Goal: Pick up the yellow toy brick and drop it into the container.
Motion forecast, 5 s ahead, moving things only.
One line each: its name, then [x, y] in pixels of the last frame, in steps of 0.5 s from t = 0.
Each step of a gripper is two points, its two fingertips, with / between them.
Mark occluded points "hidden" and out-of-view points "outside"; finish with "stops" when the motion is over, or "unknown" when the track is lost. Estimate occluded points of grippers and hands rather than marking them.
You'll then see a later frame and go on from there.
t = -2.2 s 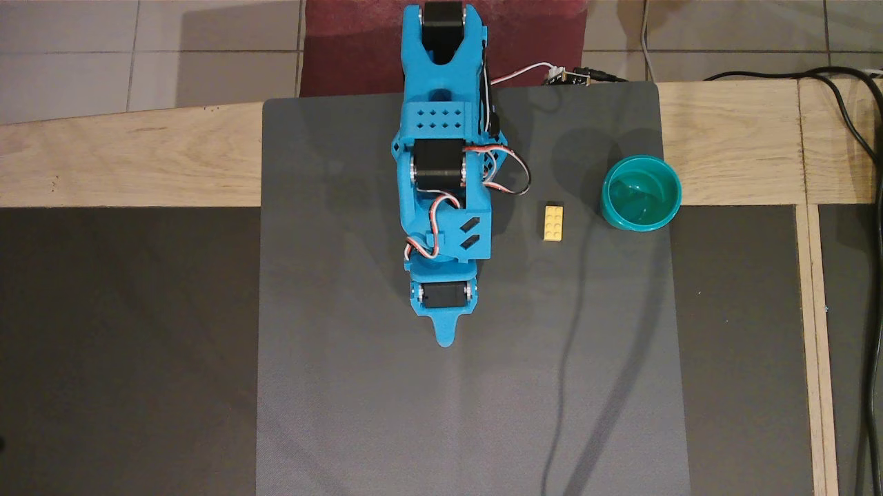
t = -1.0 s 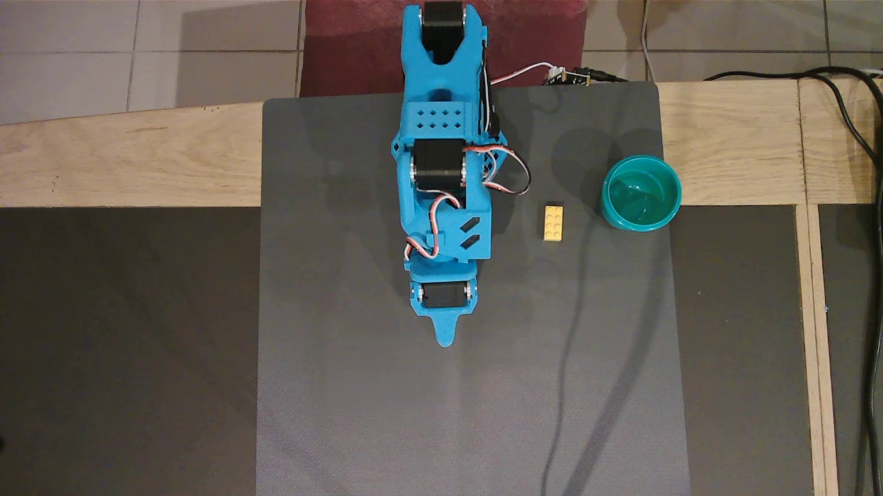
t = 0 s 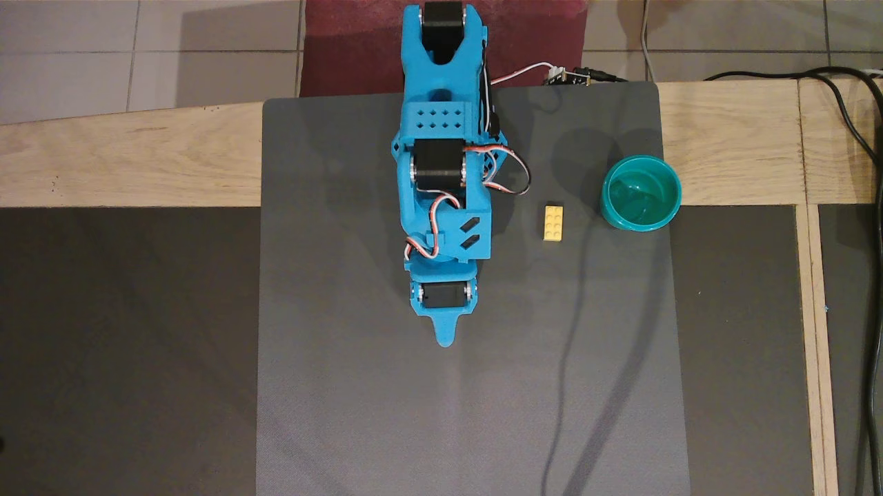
blue robot gripper: [444, 346]/[444, 340] [444, 346]/[444, 340] [444, 346]/[444, 340] [444, 346]/[444, 340] [444, 346]/[444, 340] [444, 346]/[444, 340] [517, 310]/[512, 309] [498, 320]/[491, 318] [488, 296]/[479, 293] [518, 253]/[498, 249] [540, 238]/[516, 235]

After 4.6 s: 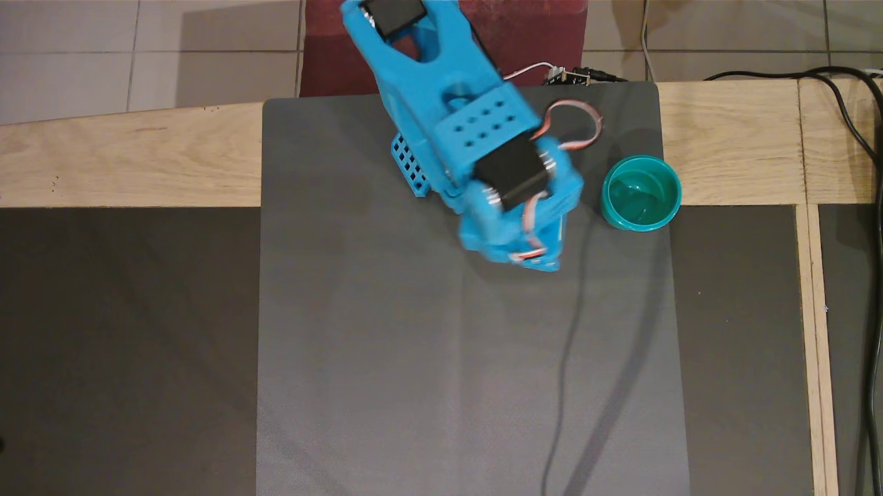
blue robot gripper: [526, 244]/[504, 240] [544, 237]/[519, 234] [562, 230]/[534, 228] [572, 228]/[539, 226] [570, 222]/[539, 221] [570, 220]/[539, 220] [568, 220]/[537, 220] [563, 214]/[535, 213] [550, 204]/[527, 203] [537, 204]/[518, 203] [532, 202]/[514, 201]

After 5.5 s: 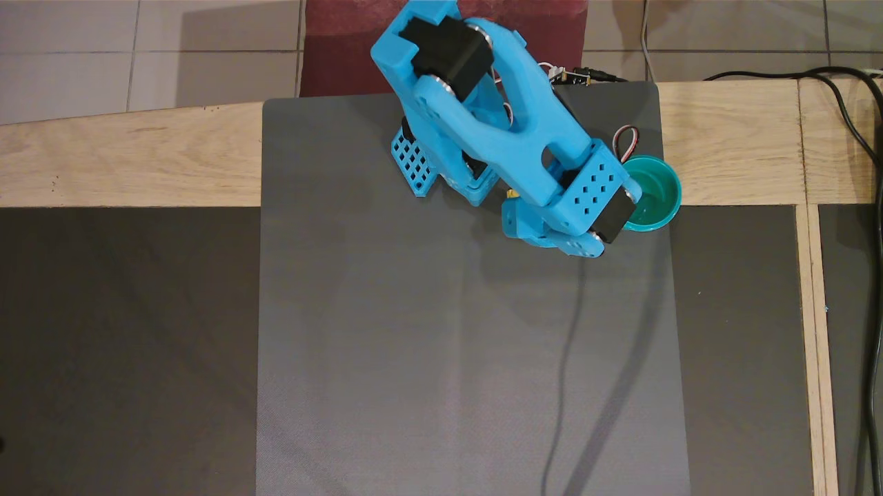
yellow toy brick: [517, 200] [552, 211] hidden [629, 183] [628, 194] [628, 203] stops
blue robot gripper: [527, 201]/[509, 200] [570, 210]/[552, 213] [612, 199]/[595, 206] [639, 173]/[621, 186] [648, 173]/[624, 188] [628, 225]/[606, 235] [557, 333]/[550, 329] [466, 339]/[463, 334] [421, 345]/[420, 339] [445, 350]/[442, 344] [430, 350]/[429, 344]

